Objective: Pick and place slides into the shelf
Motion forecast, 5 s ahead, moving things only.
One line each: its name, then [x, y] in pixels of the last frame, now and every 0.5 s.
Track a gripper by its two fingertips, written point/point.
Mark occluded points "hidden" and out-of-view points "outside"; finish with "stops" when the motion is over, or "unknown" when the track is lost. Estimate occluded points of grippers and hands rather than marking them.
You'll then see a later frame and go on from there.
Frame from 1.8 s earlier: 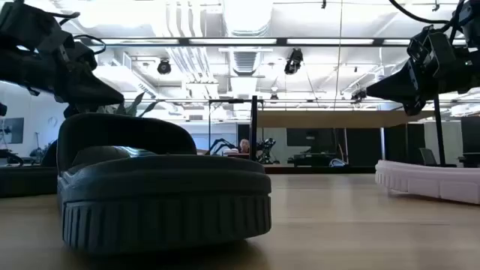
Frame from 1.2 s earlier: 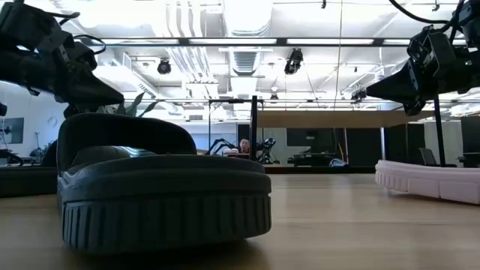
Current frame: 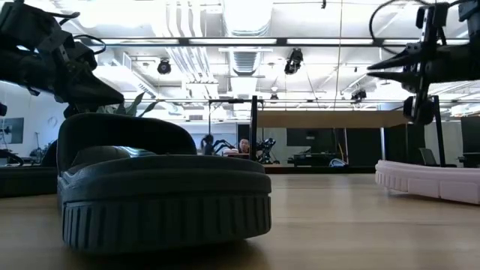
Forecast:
pink slide sandal: [461, 177] [461, 177] [461, 177] [461, 177] [462, 177] [469, 174] [473, 162] [384, 137] [379, 158] [384, 170] [396, 170]
robot's right gripper: [367, 72]/[367, 74] [368, 18]/[368, 22] [478, 40]/[477, 52] outside outside outside outside [351, 100]/[351, 100] [343, 141]/[343, 142] [362, 145]/[378, 149] [406, 104]/[397, 108]

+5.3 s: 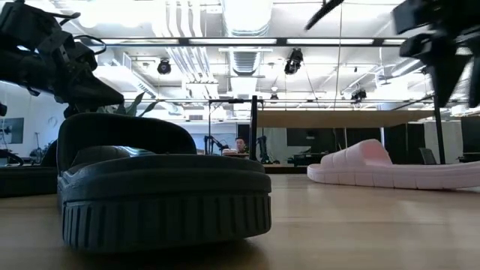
pink slide sandal: hidden hidden hidden hidden [474, 146] [467, 153] [459, 160] [456, 163] stops
robot's right gripper: [477, 107]/[447, 106] outside outside outside outside [469, 138]/[468, 137] [437, 142]/[437, 141] [442, 151]/[435, 145] [461, 142]/[448, 132] [445, 131]/[440, 136] [327, 167]/[333, 166]

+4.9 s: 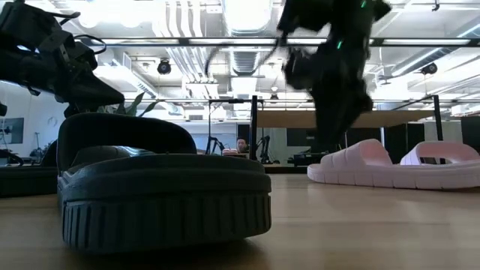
pink slide sandal: [396, 170] [419, 167] [425, 167] [425, 167] [425, 167] [425, 167] [424, 167] [424, 167] [422, 167] [410, 166] [392, 165]
pink slide sandal: [456, 164] [456, 164] [459, 164] [459, 164] [459, 164] [450, 164] [442, 164] [437, 164] stops
robot's right gripper: [325, 148]/[332, 150] [357, 171]/[360, 165] [362, 160]/[365, 152] [471, 148]/[476, 146] outside outside outside outside outside [454, 173]/[454, 173] outside

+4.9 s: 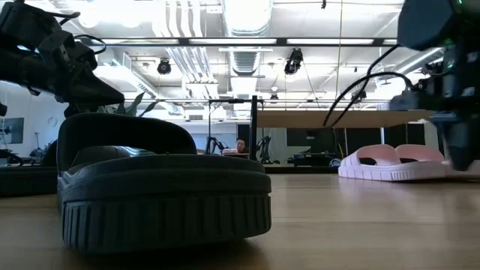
robot's left gripper: [120, 104]/[120, 103] [121, 104]/[120, 103] [121, 104]/[120, 103] [120, 104]/[120, 103] [121, 104]/[120, 103] [121, 104]/[120, 103] [121, 104]/[120, 103] [121, 104]/[120, 103] [126, 91]/[126, 90] [127, 9]/[127, 7] [140, 8]/[139, 7]
robot's right gripper: [464, 171]/[464, 171] [415, 162]/[415, 162] [364, 176]/[364, 176] [371, 176]/[371, 176] [400, 178]/[400, 178] [432, 178]/[432, 178] [437, 173]/[437, 173] [300, 96]/[303, 103] [308, 94]/[319, 107] [304, 95]/[318, 108] [310, 98]/[322, 111]

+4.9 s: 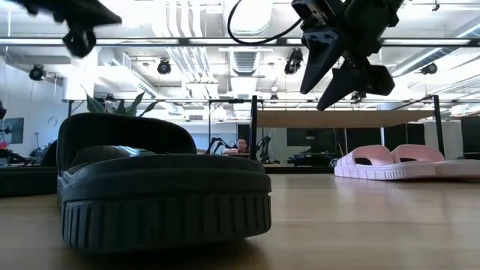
black slide sandal: [161, 187] [161, 187] [161, 187] [161, 187] [176, 192] [191, 197] [229, 198] stops
black slide sandal: [41, 174] [41, 174] [41, 174] [41, 174] [45, 160] [49, 146] [167, 52] [244, 115] [276, 148] [272, 161] [269, 167]
robot's left gripper: [131, 24]/[131, 23] [145, 60]/[145, 60] [54, 83]/[53, 83] [70, 114]/[59, 126] [91, 150]/[83, 162] [80, 116]/[80, 116] [211, 87]/[211, 87] [269, 129]/[269, 129] [269, 134]/[279, 141] [265, 117]/[278, 123] [197, 68]/[204, 48]
robot's right gripper: [306, 95]/[319, 109] [343, 110]/[350, 118] [344, 97]/[349, 104] [349, 100]/[355, 107] [351, 100]/[357, 108] [361, 103]/[367, 110] [344, 70]/[354, 79] [368, 44]/[378, 54] [373, 63]/[382, 70] [376, 67]/[385, 74] [380, 67]/[389, 75]

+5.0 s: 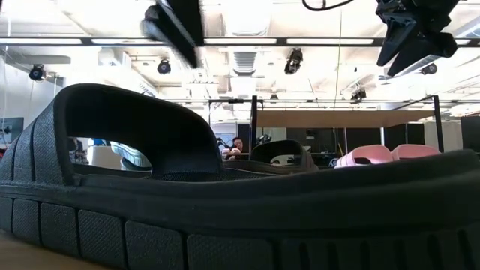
black slide sandal: [229, 198] [229, 198] [229, 198] [230, 199] [239, 200] [300, 133] [386, 38] [393, 140] [350, 147] [347, 158] [344, 167]
black slide sandal: [269, 167] [269, 167] [269, 167] [269, 167] [269, 167] [269, 167] [269, 167] [269, 167] [254, 167] [258, 167] [261, 167]
robot's left gripper: [197, 68]/[204, 48] [11, 52]/outside outside outside [8, 219]/outside [55, 206]/[48, 203] [67, 203]/[65, 196] [135, 189]/[142, 188] [184, 196]/[196, 201] [226, 196]/[240, 192] [230, 190]/[242, 185]
robot's right gripper: [380, 67]/[389, 75] [382, 21]/[371, 45] [274, 13]/[270, 39] [205, 89]/[214, 98] [197, 143]/[201, 134] [201, 137]/[203, 136] [366, 56]/[366, 56] [394, 139]/[394, 138] [349, 149]/[350, 148] [345, 150]/[346, 149] [340, 139]/[349, 129]

